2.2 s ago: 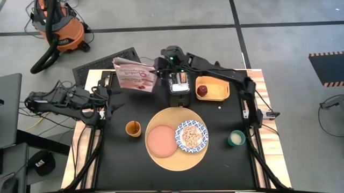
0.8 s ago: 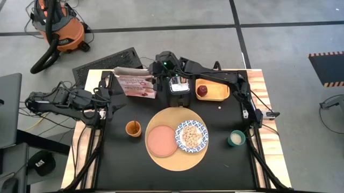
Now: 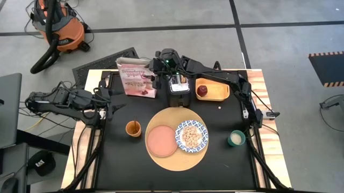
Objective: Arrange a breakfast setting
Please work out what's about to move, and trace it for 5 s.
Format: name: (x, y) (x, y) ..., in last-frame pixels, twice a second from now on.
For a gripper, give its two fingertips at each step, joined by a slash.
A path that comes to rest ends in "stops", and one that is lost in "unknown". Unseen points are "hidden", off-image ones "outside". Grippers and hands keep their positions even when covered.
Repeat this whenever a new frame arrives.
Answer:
robot's left gripper: (124, 94)/(127, 104) (124, 94)/(127, 104) (124, 94)/(127, 105) (129, 95)/(132, 106) (140, 98)/(143, 109) (149, 99)/(151, 109) (143, 101)/(145, 112) (142, 104)/(144, 114) (141, 106)/(143, 116) (144, 106)/(145, 116) (145, 108)/(147, 118)
robot's right gripper: (144, 76)/(146, 67) (144, 76)/(146, 67) (150, 75)/(151, 66) (177, 86)/(178, 77) (191, 89)/(193, 81) (186, 84)/(190, 77) (178, 79)/(183, 73) (178, 78)/(184, 73) (179, 75)/(186, 71) (180, 75)/(186, 72) (182, 75)/(184, 73)

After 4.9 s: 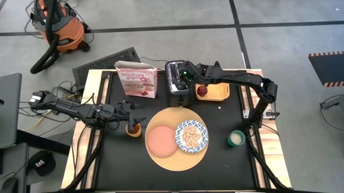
bagel half: (183, 76) (182, 75) (182, 74) (178, 83) (172, 104) (165, 126) (161, 140) (160, 141) stops
robot's right gripper: (182, 75)/(184, 74) (183, 69)/(185, 68) (185, 66)/(187, 64) (183, 84)/(185, 82) (171, 118)/(171, 116) (166, 129)/(166, 126) (163, 136)/(163, 134) (164, 138)/(165, 134) (176, 128)/(177, 120) (197, 96)/(203, 89) (201, 92)/(210, 83)

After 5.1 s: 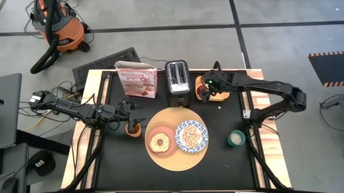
red apple: (202, 91) (202, 91) (202, 91) (202, 90) (203, 88) (201, 92) (190, 101) (177, 109) (172, 114) (173, 117) (174, 118)
robot's right gripper: (200, 91)/(209, 83) (201, 91)/(210, 84) (198, 92)/(207, 86) (199, 93)/(206, 88) (201, 88)/(207, 84) (203, 93)/(208, 87) (189, 106)/(192, 97) (176, 113)/(177, 103) (173, 119)/(174, 109) (173, 122)/(174, 113) (174, 123)/(175, 114)

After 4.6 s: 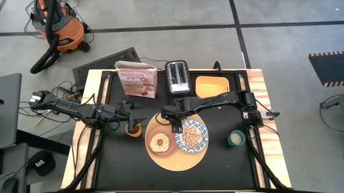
robot's left gripper: (145, 108)/(147, 118) (145, 108)/(147, 118) (145, 108)/(147, 118) (145, 108)/(147, 118) (145, 108)/(147, 118) (145, 107)/(147, 117) (133, 109)/(136, 118) (136, 115)/(138, 124) (139, 120)/(139, 125) (139, 122)/(139, 123) (140, 121)/(140, 121)
robot's right gripper: (174, 123)/(175, 114) (174, 123)/(175, 114) (174, 124)/(175, 113) (175, 121)/(177, 110) (179, 123)/(181, 111) (186, 132)/(187, 120) (191, 137)/(191, 125) stops

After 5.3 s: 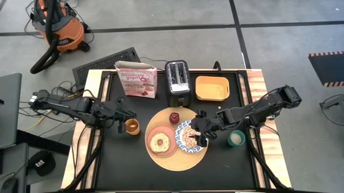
wooden spoon: (134, 120) (139, 115) (153, 116) (158, 116) (163, 115) (171, 115) (177, 115) (174, 116) stops
robot's left gripper: (137, 116)/(137, 116) (140, 109)/(140, 110) (149, 111)/(149, 112) (157, 113)/(157, 113) (157, 113)/(157, 114) (152, 111)/(152, 117) (150, 108)/(151, 115) (162, 109)/(164, 118) (166, 112)/(167, 120) (167, 117)/(167, 118) (164, 117)/(164, 117)
robot's right gripper: (189, 137)/(190, 125) (188, 137)/(188, 125) (174, 126)/(176, 115) (165, 125)/(167, 114) (165, 116)/(165, 115) (175, 112)/(175, 112) (189, 110)/(190, 109) (185, 110)/(186, 109) (185, 111)/(185, 110) (185, 111)/(185, 110) (188, 114)/(189, 110)

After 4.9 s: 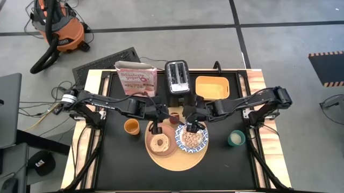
wooden spoon: (176, 119) (170, 117) (172, 111) (173, 110) (173, 110) (181, 112) (200, 124) (213, 132) (212, 137) (211, 141) (214, 140)
robot's left gripper: (165, 117)/(165, 117) (162, 120)/(162, 120) (167, 117)/(167, 117) (167, 115)/(167, 115) (167, 115)/(167, 115) (164, 113)/(165, 119) (167, 121)/(167, 128) stops
robot's right gripper: (186, 113)/(186, 110) (188, 120)/(189, 111) (182, 113)/(184, 102) (177, 108)/(178, 100) (176, 104)/(176, 103) (181, 106)/(181, 105) (204, 110)/(204, 109) (212, 118)/(212, 117) (211, 123)/(212, 123) (211, 126)/(211, 126) (210, 127)/(212, 125)

